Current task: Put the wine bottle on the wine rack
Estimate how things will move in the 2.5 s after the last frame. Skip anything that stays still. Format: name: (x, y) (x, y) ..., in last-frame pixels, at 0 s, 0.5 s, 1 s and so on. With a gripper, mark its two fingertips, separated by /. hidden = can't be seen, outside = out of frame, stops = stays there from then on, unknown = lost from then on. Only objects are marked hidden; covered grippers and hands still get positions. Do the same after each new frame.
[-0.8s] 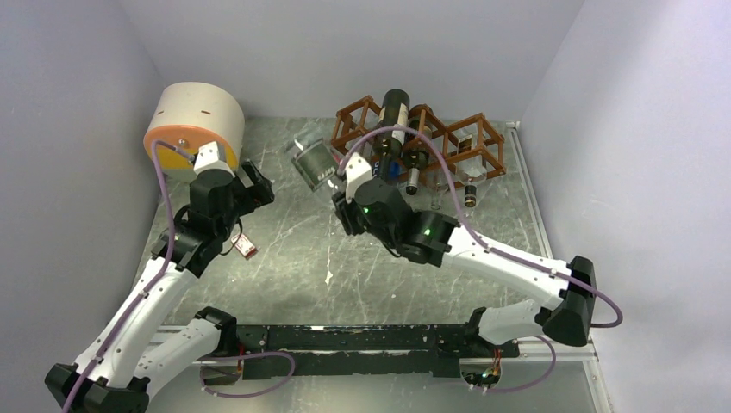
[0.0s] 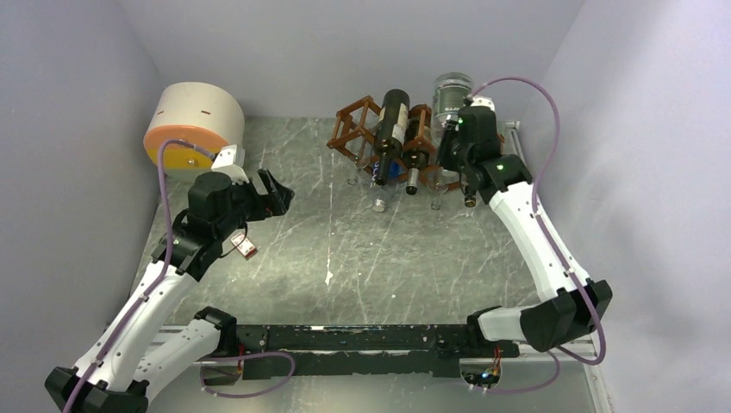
clear glass bottle: (451, 110) (451, 130) stops
robot's left gripper: (262, 196)/(292, 192) (276, 197)/(304, 205) (279, 199)/(306, 210) (280, 200)/(307, 210) (276, 196)/(304, 205) (236, 159)/(272, 166)
robot's right gripper: (438, 152)/(449, 155) (440, 162)/(450, 166) (437, 163)/(447, 167) (434, 153)/(453, 160) (451, 146)/(475, 156) (484, 177)/(510, 190)

